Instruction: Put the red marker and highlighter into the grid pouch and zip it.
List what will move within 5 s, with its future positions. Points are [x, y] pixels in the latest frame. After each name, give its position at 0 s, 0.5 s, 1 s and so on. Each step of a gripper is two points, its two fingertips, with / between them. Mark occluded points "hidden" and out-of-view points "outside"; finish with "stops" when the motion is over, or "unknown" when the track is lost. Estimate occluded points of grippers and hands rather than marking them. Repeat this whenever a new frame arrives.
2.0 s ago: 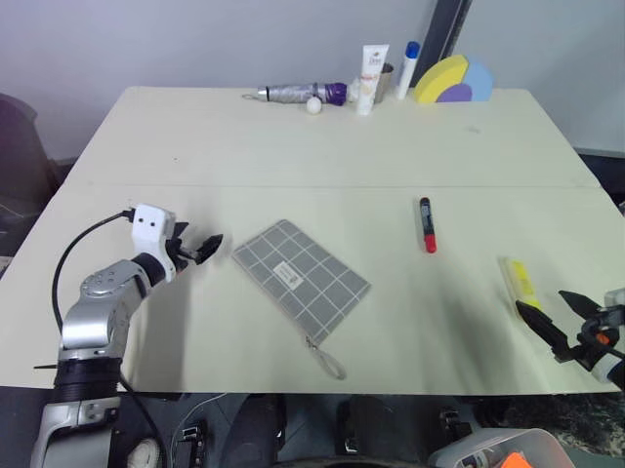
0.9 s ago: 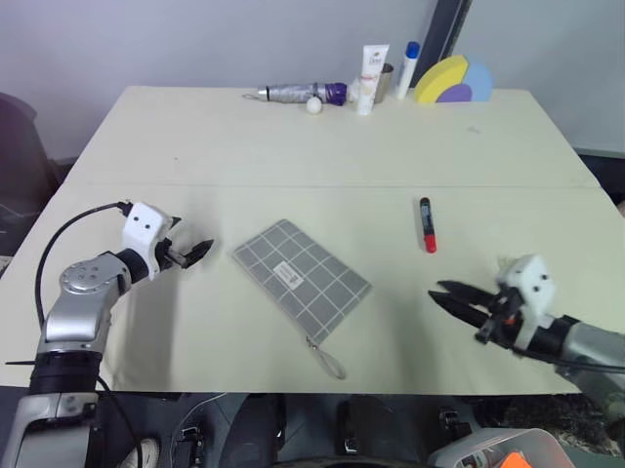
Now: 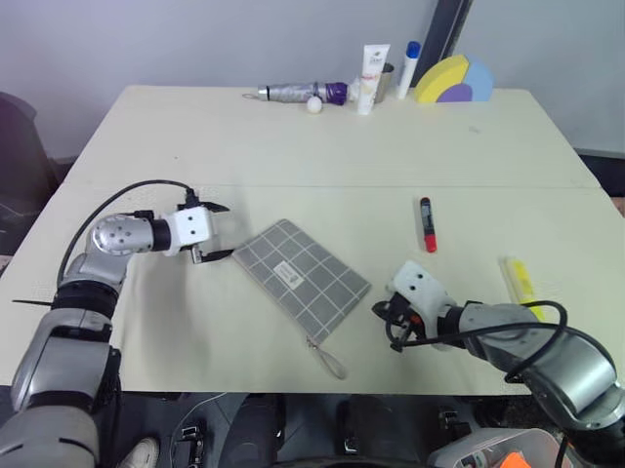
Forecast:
gray grid zipper pouch: [301, 279] [310, 268] [323, 268] [318, 265] [322, 262] [327, 262] [327, 262] [328, 260] [320, 263] stops
left gripper: [230, 210]/[235, 251] [242, 215]/[241, 258] [261, 231]/[254, 276] [260, 234]/[251, 276] [269, 233]/[257, 273] [273, 231]/[263, 273] [271, 229]/[264, 273] [269, 222]/[268, 268] [257, 232]/[251, 275] [265, 240]/[250, 278] [282, 232]/[267, 273]
right gripper: [372, 309]/[374, 306] [364, 293]/[366, 291] [373, 284]/[375, 281] [372, 279]/[374, 276] [371, 277]/[373, 274] [369, 276]/[371, 273] stops

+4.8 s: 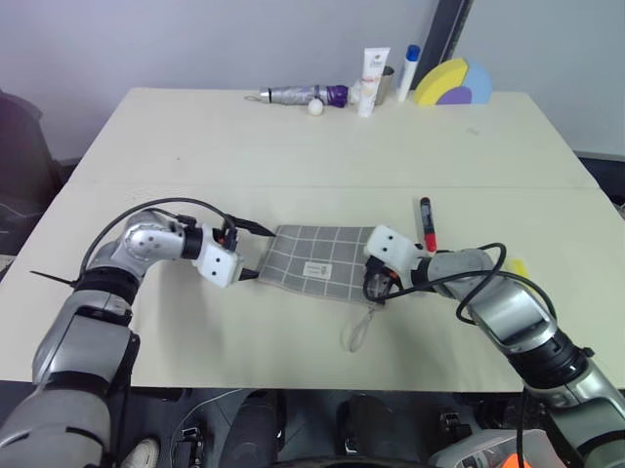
gray grid zipper pouch: [321, 262] [313, 257] [309, 252] [305, 247] [313, 237] [320, 231] [320, 230] [314, 232] [302, 235] [300, 228] [311, 215]
left gripper: [276, 236]/[260, 275] [290, 226]/[278, 271] [281, 235]/[273, 262] [272, 243]/[267, 253] [275, 236]/[277, 254] [270, 227]/[283, 265] [263, 219]/[268, 261] [267, 217]/[263, 257] [274, 229]/[268, 254] [277, 239]/[275, 245] [281, 228]/[285, 233]
right gripper: [365, 275]/[367, 272] [363, 274]/[365, 271] [360, 272]/[362, 269] [357, 270]/[359, 267] [366, 265]/[368, 262] [377, 258]/[379, 255] [373, 233]/[375, 230] [363, 219]/[365, 216] [352, 224]/[353, 221] [363, 224]/[366, 221] [382, 223]/[394, 214]

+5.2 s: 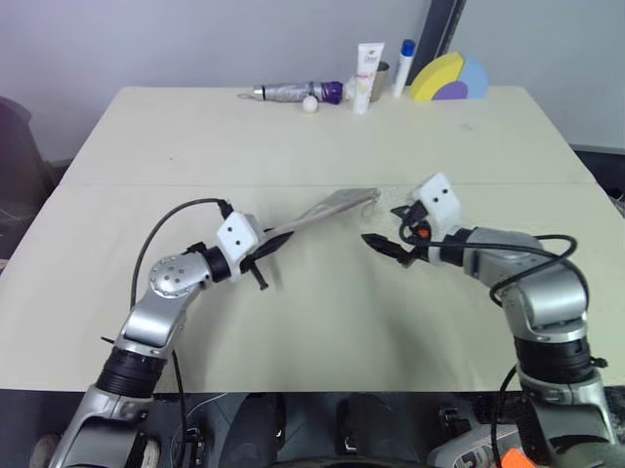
gray grid zipper pouch: [319, 212] [323, 214] [336, 210] [364, 205] [347, 198] [346, 201] [346, 199] [345, 200] [347, 214] [353, 234] [368, 224]
black marker with red cap: hidden hidden [427, 224] [427, 224] hidden [420, 219] [416, 216] [405, 217] [385, 231] [364, 250] [379, 228]
left gripper: [289, 226]/[294, 231] [292, 229]/[297, 234] [305, 229]/[310, 234] [333, 220]/[336, 227] [312, 215]/[316, 222] [313, 218]/[317, 224] [313, 217]/[317, 223] [313, 220]/[317, 225] [318, 231]/[320, 238] [325, 245]/[325, 252] [332, 242]/[332, 249]
right gripper: [361, 235]/[390, 211] [371, 214]/[374, 212] [338, 229]/[341, 226] [319, 250]/[324, 245] [376, 241]/[402, 216] [414, 239]/[424, 226] [428, 236]/[436, 225] [420, 236]/[428, 226] [403, 244]/[408, 234] [387, 255]/[388, 245] [390, 254]/[402, 203]

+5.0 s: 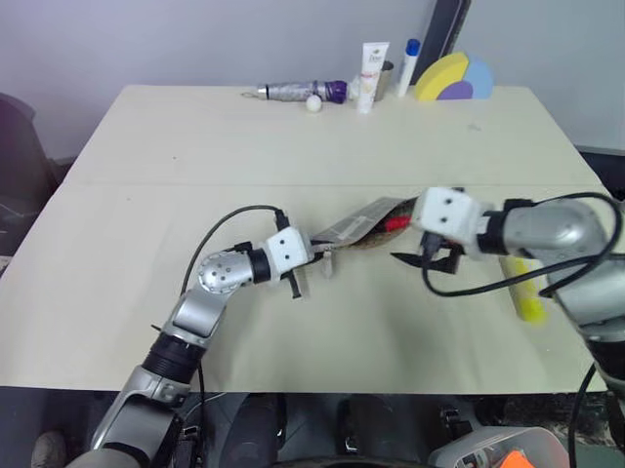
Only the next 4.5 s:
gray grid zipper pouch: [368, 224] [378, 225] [382, 225] [385, 224] [384, 237] [383, 251] [393, 239] [384, 175] [386, 186] [385, 195]
black marker with red cap: [379, 228] hidden hidden hidden hidden hidden [402, 233] [395, 166] hidden hidden
yellow highlighter: [520, 290] [502, 278] [479, 263] [455, 250] [425, 258] [395, 266] [405, 247] hidden hidden hidden
left gripper: [332, 242]/[332, 249] [335, 236]/[337, 243] [340, 236]/[342, 243] [344, 235]/[346, 242] [351, 246]/[351, 253] [357, 257]/[355, 264] [359, 247]/[358, 254] [355, 193]/[359, 198] [352, 201]/[357, 205] [347, 209]/[352, 213]
right gripper: [390, 254]/[402, 203] [426, 257]/[442, 222] [447, 264]/[462, 240] [459, 269]/[473, 254] [436, 274]/[439, 255] [412, 280]/[406, 257] [413, 268]/[428, 222] [369, 252]/[394, 219] [405, 205]/[420, 187] [467, 161]/[469, 157]

